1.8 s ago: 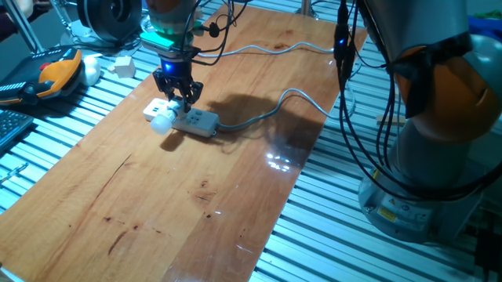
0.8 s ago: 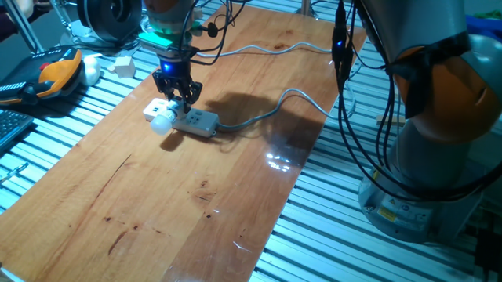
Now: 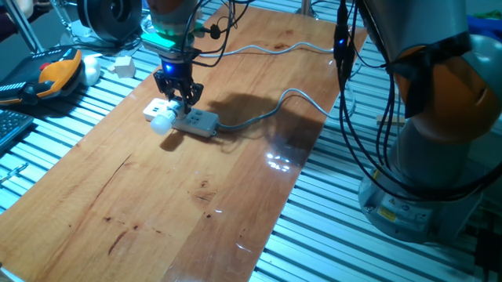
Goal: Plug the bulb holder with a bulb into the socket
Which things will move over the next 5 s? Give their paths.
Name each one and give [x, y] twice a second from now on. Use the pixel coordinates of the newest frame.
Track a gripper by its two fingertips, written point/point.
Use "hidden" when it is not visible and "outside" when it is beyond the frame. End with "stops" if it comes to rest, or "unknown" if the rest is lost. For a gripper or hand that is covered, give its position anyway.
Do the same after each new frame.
gripper: [173, 106]/[185, 111] [171, 105]/[186, 112] [168, 99]/[188, 107] [161, 88]/[184, 96] [160, 91]/[175, 94] [168, 95]/[169, 95] [176, 90]/[176, 90] [180, 90]/[180, 90] stops

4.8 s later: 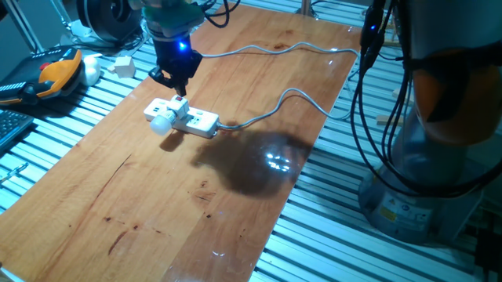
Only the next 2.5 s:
gripper: [180, 92]/[180, 92] [180, 92]/[180, 92] [182, 92]/[182, 92] [190, 86]/[190, 86] stops

